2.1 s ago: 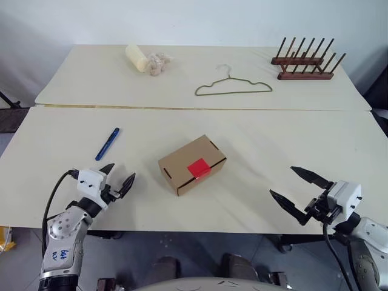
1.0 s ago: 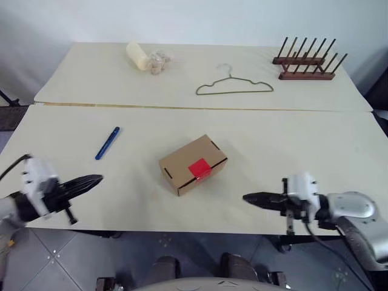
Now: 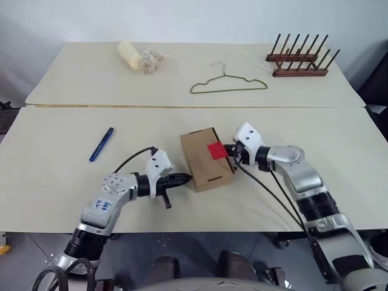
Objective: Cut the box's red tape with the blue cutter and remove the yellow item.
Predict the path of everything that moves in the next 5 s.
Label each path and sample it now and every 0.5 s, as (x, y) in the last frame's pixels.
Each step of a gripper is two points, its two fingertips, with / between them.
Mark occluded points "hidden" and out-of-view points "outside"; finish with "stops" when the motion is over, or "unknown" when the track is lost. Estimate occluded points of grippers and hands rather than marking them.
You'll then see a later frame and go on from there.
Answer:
cardboard box with red tape: (207, 159) (214, 155) (214, 154) (213, 154) (216, 154) (210, 154) (215, 154) stops
blue cutter: (101, 144) (101, 144) (100, 145) (99, 146) (102, 144) (94, 148) (101, 144) (104, 145) (128, 161) (195, 207) (201, 206)
left gripper: (191, 176)/(192, 178) (202, 177)/(203, 179) (157, 174)/(163, 179) (44, 172)/(68, 185) (14, 196)/(33, 204) (71, 157)/(95, 163) (86, 150)/(105, 156) (99, 152)/(103, 154) (121, 165)/(123, 169) (189, 202)/(188, 209) (194, 203)/(193, 209)
right gripper: (222, 147)/(222, 149) (231, 139)/(231, 140) (252, 127)/(251, 134) (247, 123)/(242, 154) (230, 129)/(225, 167) (229, 131)/(224, 167) (229, 130)/(222, 165) (230, 130)/(222, 165) (237, 144)/(233, 180) (238, 196)/(245, 236) (233, 198)/(238, 223)

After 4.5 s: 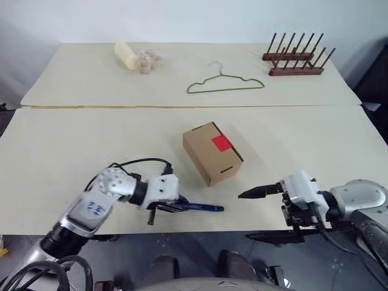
blue cutter: (195, 207) (201, 206) (206, 205) stops
left gripper: (189, 202)/(188, 209) (194, 203)/(193, 209) (199, 203)/(199, 208) stops
right gripper: (238, 196)/(245, 236) (233, 198)/(238, 223) (228, 199)/(230, 210) (224, 200)/(225, 203) (227, 204)/(227, 206) (221, 208)/(220, 210) (223, 207)/(222, 209) (231, 205)/(231, 207) (226, 205)/(226, 208) (220, 204)/(220, 207) (217, 201)/(217, 204)

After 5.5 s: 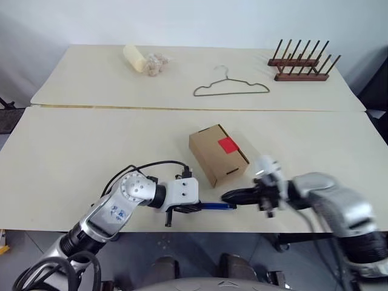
blue cutter: (208, 206) (215, 190) (226, 186) (225, 186) (226, 186) (253, 192) (287, 165) (268, 120) (254, 127) (252, 130) (252, 133)
left gripper: (203, 203)/(202, 210) (205, 186)/(204, 193) (214, 181)/(213, 190) (213, 181)/(213, 190) (212, 181)/(213, 191) (194, 166)/(198, 183) (185, 142)/(190, 154) (213, 136)/(214, 138) (217, 139)/(218, 141) stops
right gripper: (221, 196)/(221, 199) (250, 181)/(246, 192) (225, 182)/(224, 185) (225, 184)/(223, 186) (224, 185)/(222, 188) (258, 191)/(256, 194) (298, 164)/(295, 168) (275, 120)/(273, 123) (259, 127)/(257, 130) (258, 130)/(256, 133) (258, 134)/(256, 137)

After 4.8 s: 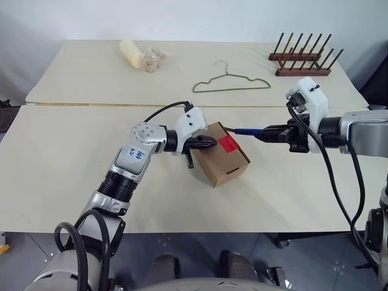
blue cutter: (250, 132) (255, 135) (258, 139) (252, 131) (248, 133) (251, 139) (255, 144) (252, 146) (258, 154) (285, 148) (312, 133)
left gripper: (216, 141)/(217, 143) (216, 141)/(216, 143) (216, 141)/(216, 143) (215, 142)/(215, 144) (214, 142)/(214, 144) (214, 142)/(214, 144) (215, 143)/(215, 145) (216, 144)/(216, 145) (217, 144)/(217, 146) (214, 145)/(214, 147) (206, 145)/(206, 147)
right gripper: (256, 133)/(254, 136) (261, 136)/(259, 139) (266, 141)/(263, 144) (258, 133)/(255, 136) (253, 134)/(251, 137) (258, 143)/(255, 147) (264, 150)/(261, 154) (261, 151)/(257, 156) (269, 158)/(265, 164) (299, 155)/(294, 160) (317, 142)/(313, 145)

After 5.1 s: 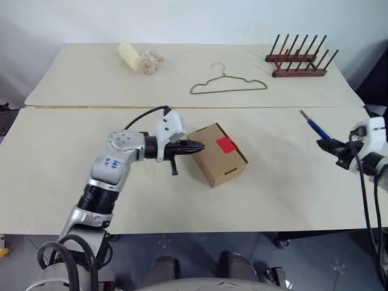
cardboard box with red tape: (218, 155) (218, 155) (213, 158) (210, 161) (204, 164) (212, 165) (213, 165) (214, 165) (214, 165) (215, 167) (217, 167)
blue cutter: (318, 130) (310, 151) (309, 150) (309, 150) (310, 151) (310, 151) (310, 151) (310, 151) (310, 151) (308, 153) (307, 153)
left gripper: (204, 145)/(204, 147) (169, 154)/(169, 156) (176, 153)/(177, 155) (190, 152)/(190, 153) (185, 160)/(186, 162) (189, 165)/(190, 167) (187, 148)/(187, 150) (200, 153)/(200, 155) (210, 156)/(210, 158) (208, 160)/(208, 162) (207, 161)/(207, 163)
right gripper: (320, 139)/(316, 142) (323, 147)/(313, 153) (280, 147)/(274, 152) (230, 163)/(229, 166) (224, 166)/(223, 169) (234, 160)/(233, 163) (255, 156)/(245, 162) (251, 154)/(238, 160) (249, 152)/(232, 159) (250, 148)/(233, 162) (258, 159)/(244, 172)

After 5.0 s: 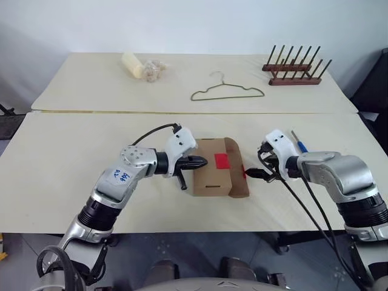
cardboard box with red tape: (217, 167) (217, 167) (216, 167) (213, 168) (210, 169) (210, 170) (241, 159) (273, 147) (271, 147) (269, 148) (266, 149)
blue cutter: (307, 153) (308, 153) (306, 153) (302, 151) (297, 152) (298, 154) (309, 153) (315, 152) stops
left gripper: (207, 161)/(207, 163) (208, 161)/(208, 163) (208, 161)/(208, 163) (206, 161)/(206, 163) (204, 162)/(204, 164) (206, 165)/(206, 167) (221, 165)/(221, 167) (233, 165)/(234, 167) (235, 164)/(235, 166) (242, 163)/(242, 165) (249, 161)/(249, 163)
right gripper: (258, 159)/(244, 172) (253, 161)/(249, 166) (244, 164)/(243, 166) (229, 169)/(228, 171) (223, 172)/(222, 173) (222, 173)/(221, 175) (254, 158)/(254, 159) (287, 139)/(287, 141) (283, 140)/(283, 141) (278, 140)/(278, 142) (273, 140)/(273, 142)

